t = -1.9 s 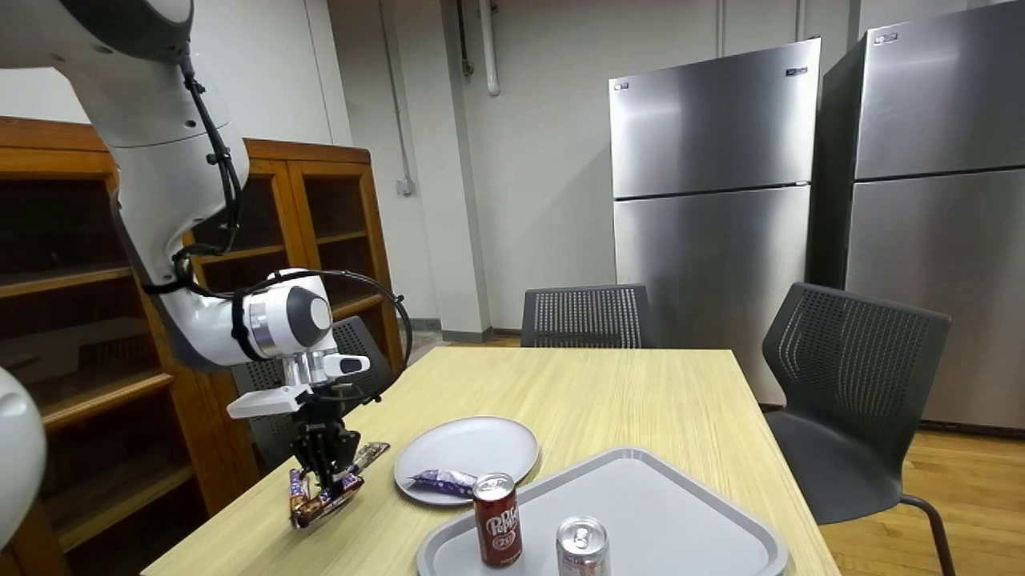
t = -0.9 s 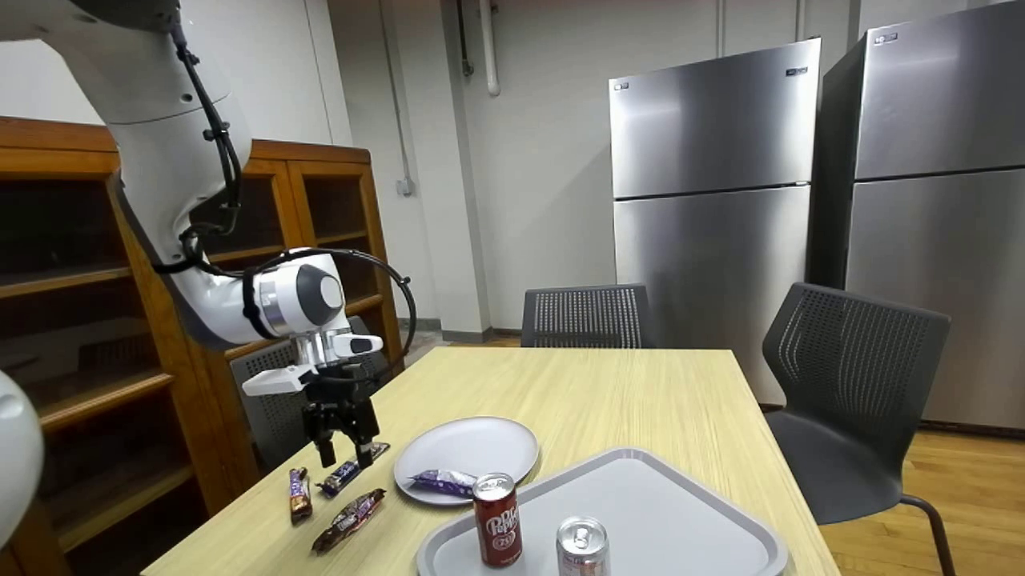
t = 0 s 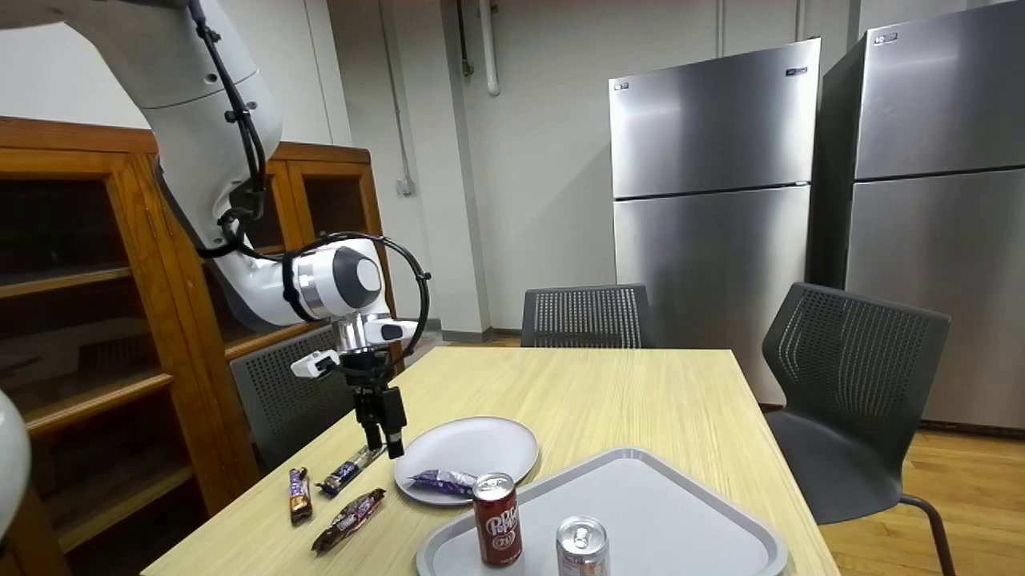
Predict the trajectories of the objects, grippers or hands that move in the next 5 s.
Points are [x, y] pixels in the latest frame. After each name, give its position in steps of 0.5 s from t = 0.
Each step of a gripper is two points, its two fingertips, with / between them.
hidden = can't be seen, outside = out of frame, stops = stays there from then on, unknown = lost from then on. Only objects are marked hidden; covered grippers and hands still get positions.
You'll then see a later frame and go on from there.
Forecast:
purple candy bar: [444, 483] [444, 483] [444, 483] [444, 483] [444, 483] [444, 483] [444, 483] [444, 483] [445, 481] [447, 473] [433, 460]
gripper: [399, 455]/[377, 448] [400, 456]/[378, 449] [415, 462]/[398, 449] [427, 475]/[418, 456] [438, 480]/[436, 457] [447, 478]/[448, 455] [445, 482]/[450, 458] [444, 487]/[450, 462] [447, 486]/[450, 474] [448, 481]/[449, 476] [434, 466]/[435, 461]

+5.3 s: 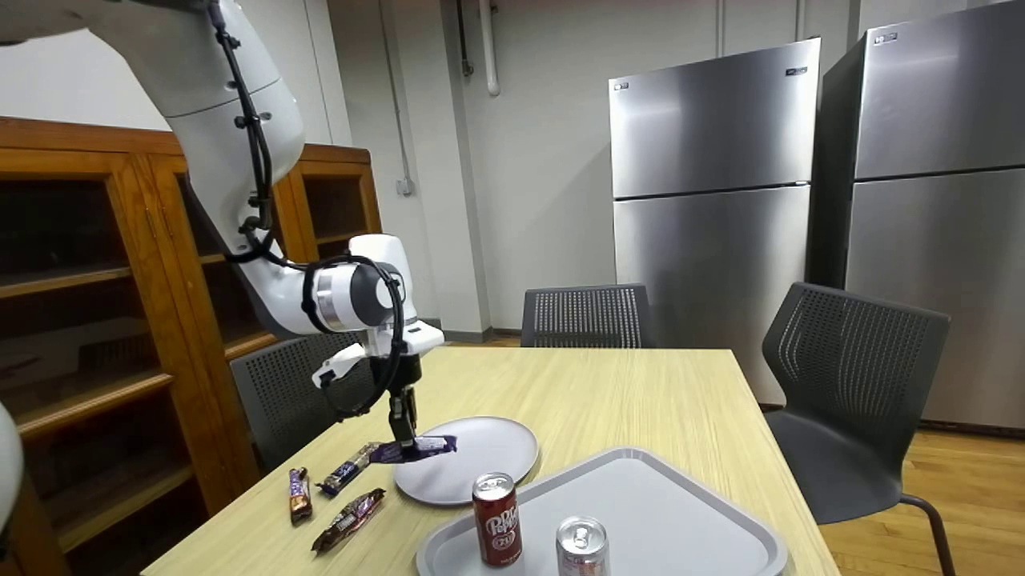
purple candy bar: [413, 450] [356, 456] [317, 468] [279, 481] [246, 495] [238, 508] [230, 522] [237, 525] [241, 530] stops
gripper: [413, 456]/[413, 452] [359, 462]/[359, 458] [306, 480]/[305, 477] [275, 489]/[271, 487] [252, 496]/[247, 494] [245, 509]/[237, 509] [237, 522]/[228, 523] [247, 524]/[238, 525] [259, 518]/[228, 523] [268, 496]/[224, 500] [293, 468]/[260, 467]

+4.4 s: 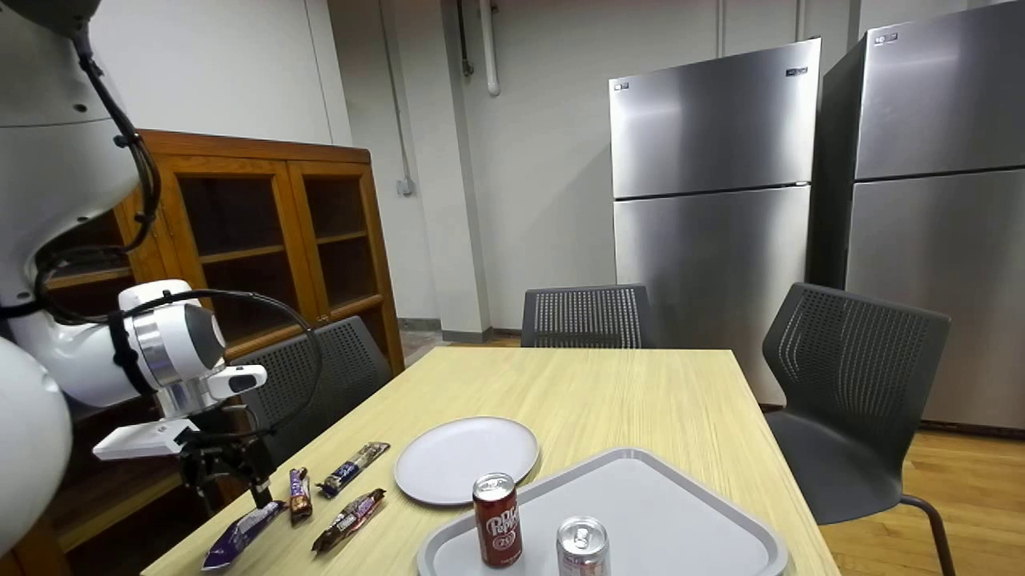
gripper: [267, 501]/[222, 505] [287, 473]/[252, 473] [315, 455]/[293, 447] [344, 452]/[334, 438] [368, 457]/[368, 438] [384, 460]/[389, 439] [382, 462]/[387, 441] [399, 456]/[404, 434] [430, 451]/[436, 426] [465, 453]/[469, 423] [482, 467]/[484, 432]

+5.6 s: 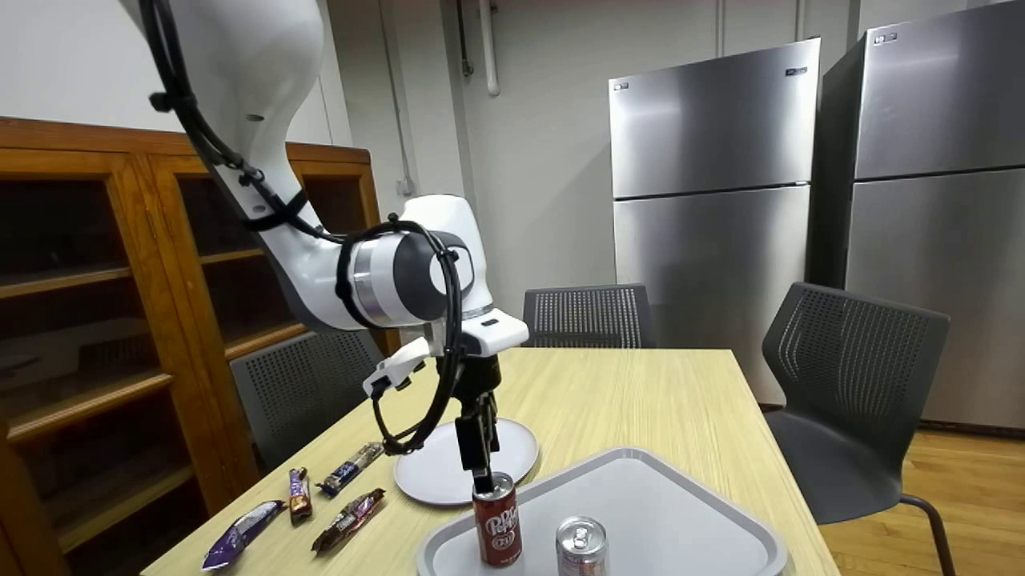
red Dr Pepper can: [498, 520] [498, 520] [498, 520] [498, 520] [498, 521] [497, 519] [494, 498] [483, 476] [457, 452] [439, 438] [429, 434]
gripper: [489, 489]/[491, 452] [492, 505]/[494, 467] [491, 520]/[492, 481] [497, 525]/[498, 485] [495, 525]/[496, 486] [497, 522]/[497, 494] [496, 511]/[496, 484] [487, 471]/[486, 446] [458, 445]/[455, 423] [437, 433]/[432, 414] [423, 426]/[416, 410]

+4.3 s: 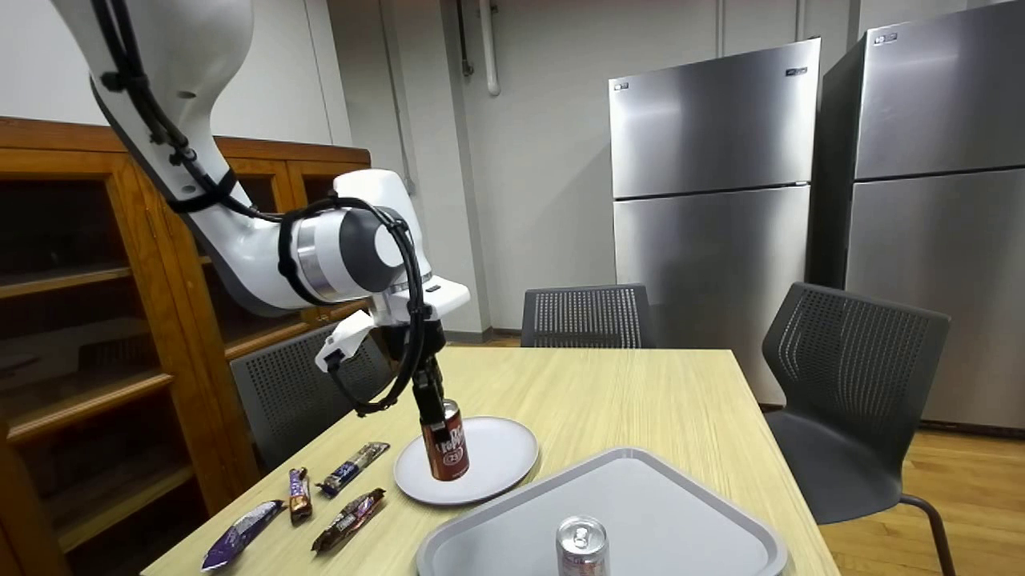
red Dr Pepper can: [444, 440] [434, 436] [424, 432] [420, 430] [422, 433] [424, 440] stops
gripper: [446, 439]/[442, 418] [428, 429]/[421, 412] [424, 425]/[416, 411] [426, 425]/[416, 413] [428, 425]/[418, 414] [430, 433]/[420, 422] [435, 427]/[418, 411] [435, 398]/[416, 383] [437, 382]/[413, 370] [446, 378]/[421, 367] [446, 379]/[421, 368]

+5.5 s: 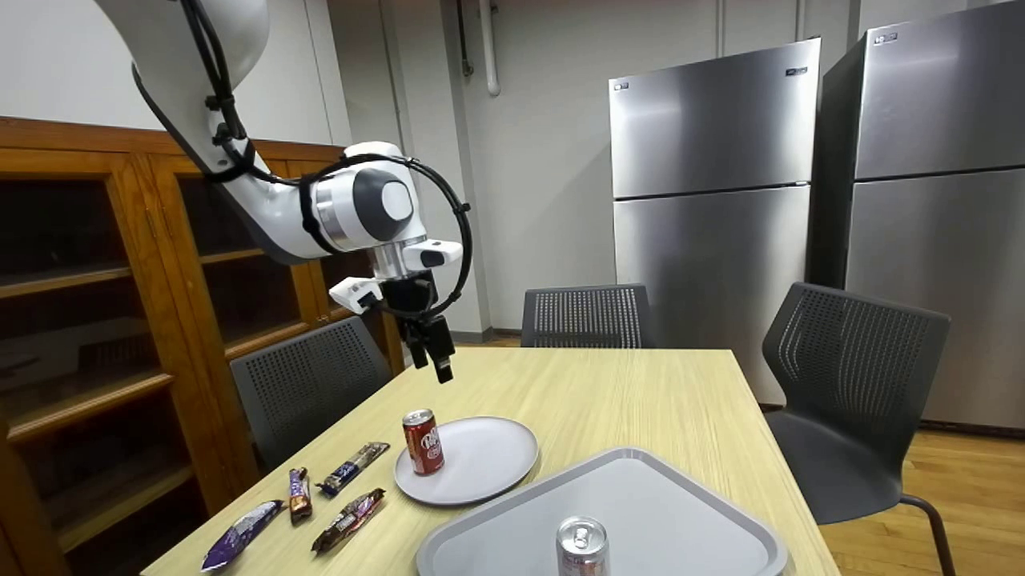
gripper: [448, 379]/[423, 367] [476, 372]/[449, 357] [511, 369]/[481, 351] [545, 389]/[517, 365] [566, 417]/[542, 387] [569, 451]/[547, 416] [573, 487]/[552, 446] [583, 520]/[558, 473] [584, 522]/[559, 475] [580, 531]/[554, 484] [586, 548]/[556, 499]

